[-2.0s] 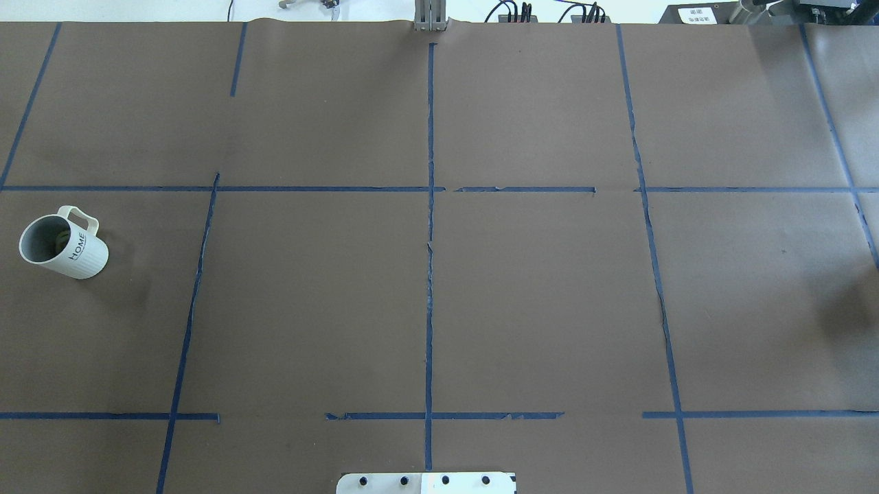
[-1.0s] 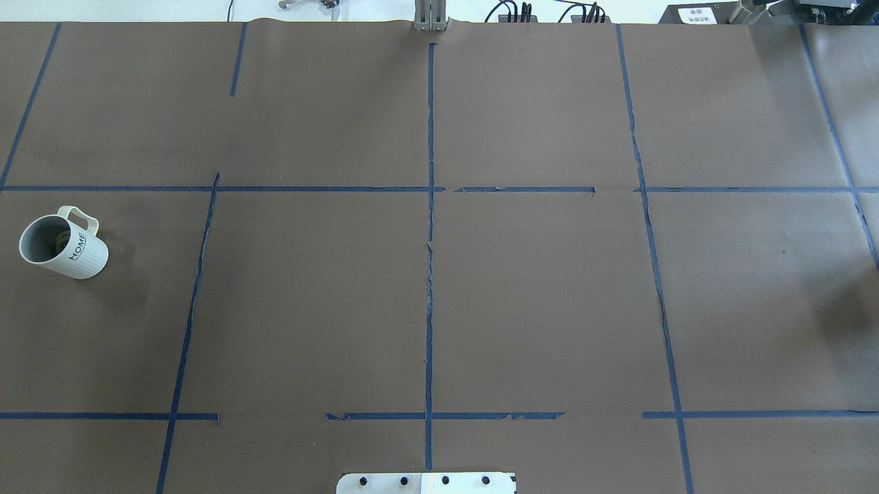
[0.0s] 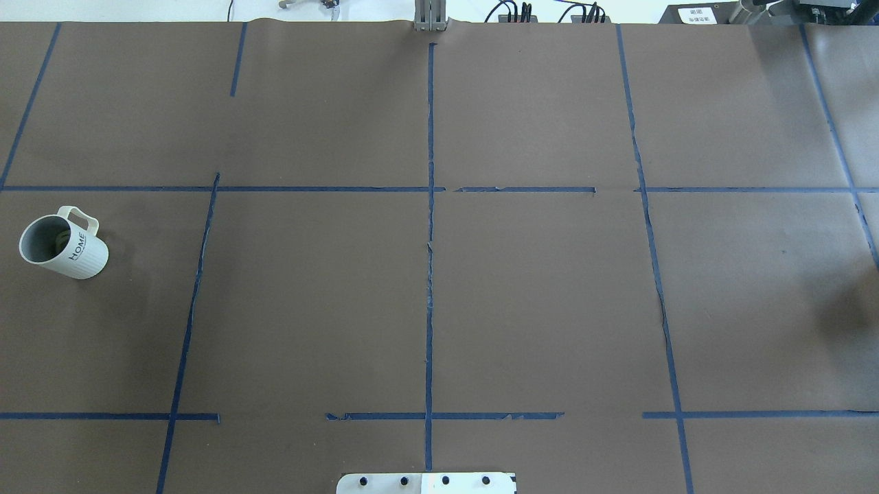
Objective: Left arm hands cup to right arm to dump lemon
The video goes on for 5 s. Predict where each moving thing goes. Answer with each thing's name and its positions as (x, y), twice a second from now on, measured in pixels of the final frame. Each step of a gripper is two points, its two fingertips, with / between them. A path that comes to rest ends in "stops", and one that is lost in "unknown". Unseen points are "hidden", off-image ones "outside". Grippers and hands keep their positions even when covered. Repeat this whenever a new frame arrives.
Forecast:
white HOME mug: (65, 244) (65, 244) (65, 244) (65, 244) (65, 244) (63, 235) (65, 194) (103, 144) (193, 125) (279, 129) (344, 145)
lemon slices: (67, 244) (67, 244) (67, 244) (67, 244) (67, 244) (64, 235) (66, 194) (102, 144) (190, 125) (275, 129) (339, 145)
robot's left gripper: outside outside/(26, 218) (3, 232)/(42, 232) (12, 237)/(41, 237) (24, 240)/(38, 240) (31, 234)/(33, 235) (25, 188)/(27, 188) (60, 137)/(62, 137) (155, 121)/(157, 120) (248, 128)/(250, 127) (315, 156)/(317, 155)
robot's right gripper: outside outside outside outside outside outside outside (791, 124)/(825, 87) (624, 139)/(652, 95) (455, 194)/(490, 146) (401, 240)/(441, 191)

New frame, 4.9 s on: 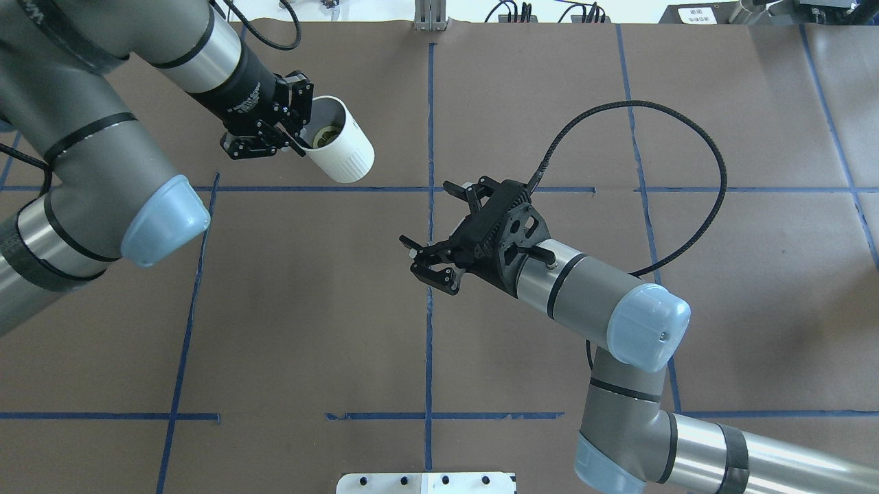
white HOME mug: (336, 139) (381, 174) (403, 194) (409, 200) (414, 201) (415, 203) (414, 205) (411, 210) (408, 217) (430, 195) (506, 134)
lemon slices: (331, 139) (376, 175) (399, 196) (407, 203) (415, 205) (416, 208) (415, 212) (411, 217) (406, 222) (429, 201) (482, 148)
robot's left gripper: (303, 150)/(305, 148) (355, 187)/(357, 185) (372, 214)/(373, 212) (382, 223)/(384, 221) (391, 225)/(393, 224) (391, 226)/(393, 224) (390, 229)/(391, 227) (381, 238)/(400, 223) (296, 234)/(355, 197) (200, 190)/(261, 164) (84, 170)/(150, 173)
robot's right gripper: (403, 237)/(443, 188) (399, 243)/(439, 194) (402, 236)/(444, 188) (406, 231)/(448, 184) (401, 237)/(443, 190) (395, 240)/(438, 192) (395, 239)/(437, 192) (386, 247)/(425, 204) (389, 249)/(426, 208) (402, 235)/(440, 196) (481, 158)/(524, 130)

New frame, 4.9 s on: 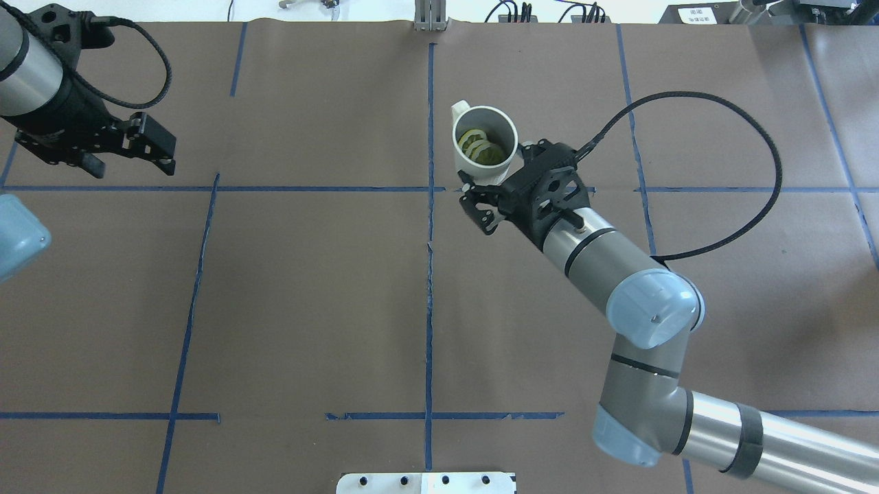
white HOME mug: (485, 141) (610, 99) (737, 83) (847, 127) (872, 167) hidden hidden hidden hidden hidden hidden
robot's left gripper: (104, 171)/(169, 169) outside/(66, 188) outside/(44, 194) outside/(51, 189) outside/(55, 187) outside/(59, 184) outside/(62, 181) stops
robot's right gripper: (464, 172)/(506, 142) (566, 115)/(610, 96) (710, 107)/(757, 91) (831, 148)/(876, 140) outside outside outside outside outside outside outside

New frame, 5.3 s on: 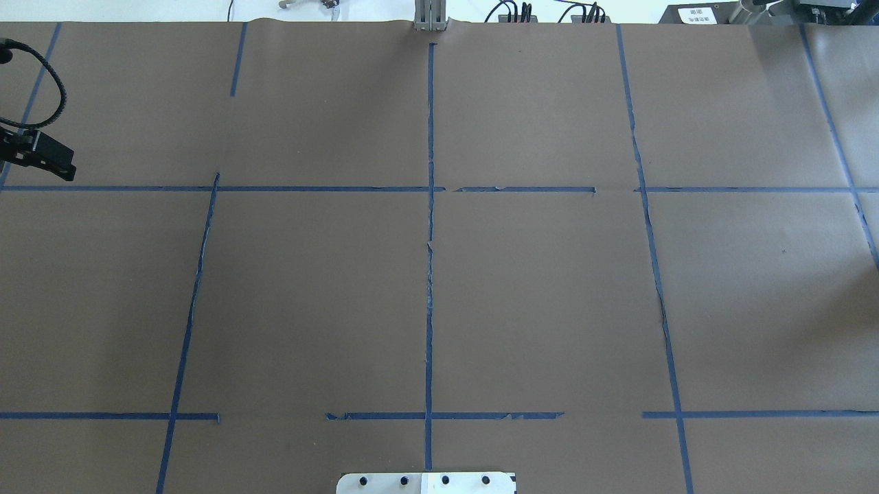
white HOME mug: hidden hidden hidden hidden hidden hidden hidden hidden (795, 72) (663, 71) (524, 90)
robot's left gripper: (4, 167)/(69, 174) (6, 165)/(71, 172) (6, 165)/(71, 172) (6, 165)/(71, 172) (4, 167)/(69, 174) (5, 168)/(70, 175) (9, 165)/(74, 172) (40, 147)/(102, 157) (87, 137)/(148, 144) (142, 135)/(201, 136) (180, 130)/(243, 116)
robot's right gripper: outside outside outside outside outside outside outside outside (769, 95)/(801, 85) (616, 92)/(652, 76) (497, 117)/(537, 94)

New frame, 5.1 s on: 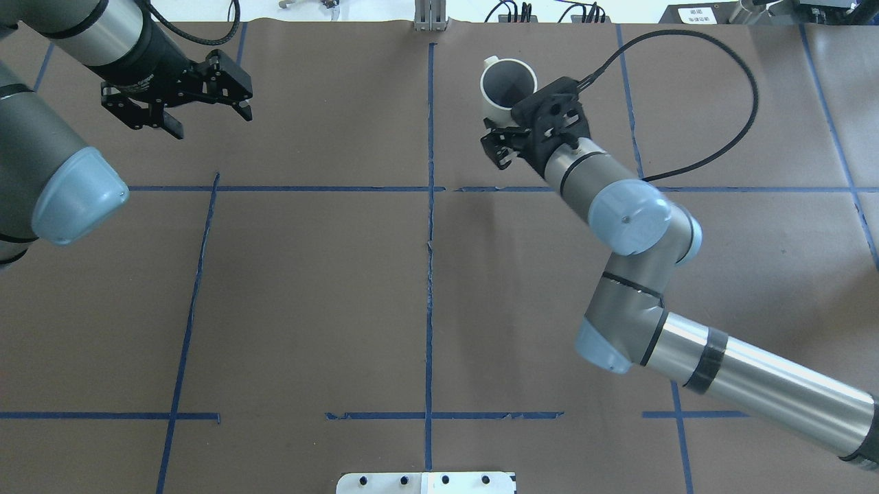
white HOME mug: (508, 92) (442, 131) (409, 154) (397, 153) (392, 155) (392, 156) (393, 156) (392, 156) (379, 139) (314, 120) (214, 111)
robot's left gripper: (185, 131)/(247, 115) (251, 149)/(299, 125) (301, 172)/(340, 152) (315, 169)/(352, 149) (331, 164)/(367, 145) (344, 175)/(379, 157) (366, 175)/(374, 171) (369, 174)/(371, 173) (359, 160)/(361, 159) (294, 113)/(296, 112) (182, 112)/(184, 112)
robot's right gripper: (487, 123)/(527, 99) (417, 169)/(459, 144) (395, 182)/(437, 155) (389, 183)/(430, 155) (385, 189)/(425, 160) (383, 189)/(424, 160) (382, 189)/(423, 160) (379, 194)/(427, 161) (379, 198)/(426, 164) (375, 202)/(424, 169) (416, 141)/(468, 116)

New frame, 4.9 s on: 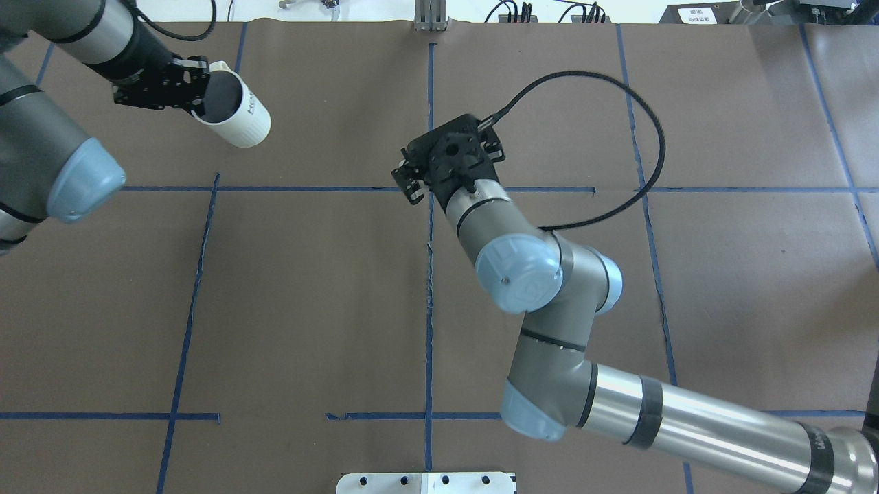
white HOME mug: (231, 107) (137, 137) (56, 185) (41, 208) (47, 230) (59, 241) stops
robot's left gripper: (201, 110)/(203, 110) (94, 138)/(96, 137) (15, 185)/(17, 185) outside (12, 234)/(14, 234) (21, 239)/(38, 238) outside/(20, 227) outside outside outside outside
robot's right gripper: (406, 153)/(457, 127) (487, 104)/(538, 85) (594, 73)/(647, 65) (705, 84)/(757, 71) (770, 129)/(822, 113) (779, 139)/(831, 123) (796, 142)/(848, 126) (857, 161)/outside outside outside outside

